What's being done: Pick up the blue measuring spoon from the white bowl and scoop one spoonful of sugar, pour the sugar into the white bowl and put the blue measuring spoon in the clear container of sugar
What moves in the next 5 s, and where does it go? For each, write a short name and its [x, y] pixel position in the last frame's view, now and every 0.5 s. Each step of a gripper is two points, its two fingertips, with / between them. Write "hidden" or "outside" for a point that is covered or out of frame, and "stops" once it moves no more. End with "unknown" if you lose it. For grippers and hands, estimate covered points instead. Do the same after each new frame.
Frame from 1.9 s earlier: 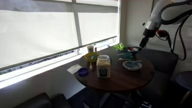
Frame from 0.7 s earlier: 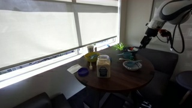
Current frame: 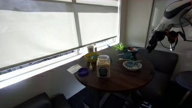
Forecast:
gripper: [149, 53]/[148, 50] [149, 53]/[148, 50] [149, 53]/[148, 50] [149, 53]/[148, 50] [150, 57]/[153, 52] [154, 66]/[156, 60] [152, 68]/[151, 63] [151, 62]/[150, 56] [151, 61]/[151, 54] [148, 61]/[149, 54] [143, 61]/[142, 55]

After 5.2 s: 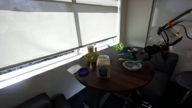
blue measuring spoon: [132, 63] [132, 63] [132, 63] [132, 63] [132, 63] [132, 63] [132, 63] [132, 63] [132, 62] [134, 60] [134, 56]
gripper: [143, 62]/[142, 55] [143, 62]/[141, 55] [143, 62]/[141, 55] [143, 63]/[141, 56] [141, 64]/[140, 57] [139, 63]/[139, 56] [139, 63]/[139, 56] [138, 62]/[138, 57] [138, 60]/[138, 59] [141, 58]/[141, 57] [144, 52]/[144, 51]

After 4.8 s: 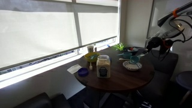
blue measuring spoon: [136, 59] [130, 53] [124, 47] [117, 42] [115, 42] [112, 43] [109, 44] [108, 47] [107, 51] [106, 54] [106, 57]
gripper: [144, 55]/[144, 54] [144, 50]/[144, 49] [137, 43]/[138, 42] [125, 38]/[126, 38] [126, 37]/[127, 37] [120, 32]/[121, 32] [114, 35]/[115, 35] [113, 39]/[113, 39] [111, 44]/[112, 44] [109, 47]/[110, 47] [108, 49]/[108, 50]

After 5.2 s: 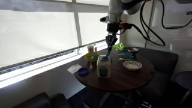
blue measuring spoon: [106, 58] [107, 58] [106, 56] [106, 55] [105, 51] [107, 46] [114, 38] [121, 38] [129, 40] [134, 41] [136, 42]
gripper: [109, 51]/[109, 51] [110, 51]/[111, 51] [110, 49]/[110, 49] [109, 48]/[109, 48] [110, 45]/[110, 44] [111, 40]/[111, 39] [119, 34]/[119, 33] [127, 34]/[127, 34] [135, 37]/[136, 36] [141, 38]/[142, 37] [143, 39]/[144, 38]

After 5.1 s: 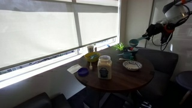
blue measuring spoon: [136, 42] [136, 46] [139, 51] [139, 54] [136, 57] [135, 60] [134, 61] [132, 62] [132, 62] [131, 61] [130, 60]
gripper: [143, 39]/[144, 38] [143, 43]/[143, 42] [146, 48]/[146, 47] [146, 50]/[146, 50] [143, 53]/[142, 52] [140, 55]/[140, 55] [139, 56]/[138, 56] [136, 56]/[136, 56] [135, 56]/[135, 56] [133, 55]/[133, 55] [132, 55]/[132, 56]

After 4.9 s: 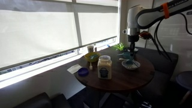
blue measuring spoon: [130, 61] [130, 60] [130, 59] [130, 58] [129, 55] [129, 50] [128, 46] [121, 45] [113, 47] [108, 50] [106, 54]
gripper: [132, 55]/[132, 56] [131, 55]/[131, 56] [130, 55]/[130, 56] [131, 54]/[131, 55] [129, 52]/[130, 53] [137, 39]/[137, 39] [132, 38]/[132, 38] [127, 39]/[127, 39] [119, 40]/[119, 39] [113, 44]/[113, 44] [111, 48]/[111, 47]

